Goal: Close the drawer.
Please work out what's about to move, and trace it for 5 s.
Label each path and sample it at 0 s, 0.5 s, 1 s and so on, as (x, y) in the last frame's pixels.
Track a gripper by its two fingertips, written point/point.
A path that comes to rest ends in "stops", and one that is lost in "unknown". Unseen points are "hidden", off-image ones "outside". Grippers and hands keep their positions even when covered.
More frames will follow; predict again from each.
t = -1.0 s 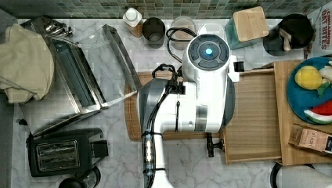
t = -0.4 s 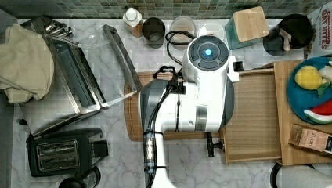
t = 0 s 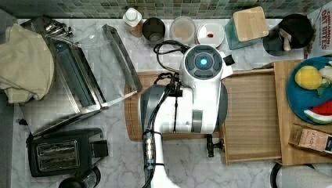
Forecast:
wooden drawer with black handle: (249, 116) (249, 116) (249, 116) (249, 116) (250, 116) (256, 116) (268, 115) (286, 114) (301, 113) stops
gripper: (195, 87)/(190, 85) (187, 89)/(182, 88) (185, 94)/(181, 94) (188, 109)/(184, 108) (199, 108)/(194, 107) (210, 113)/(206, 113) (222, 111)/(217, 111) (243, 111)/(238, 111) (259, 109)/(255, 109) stops

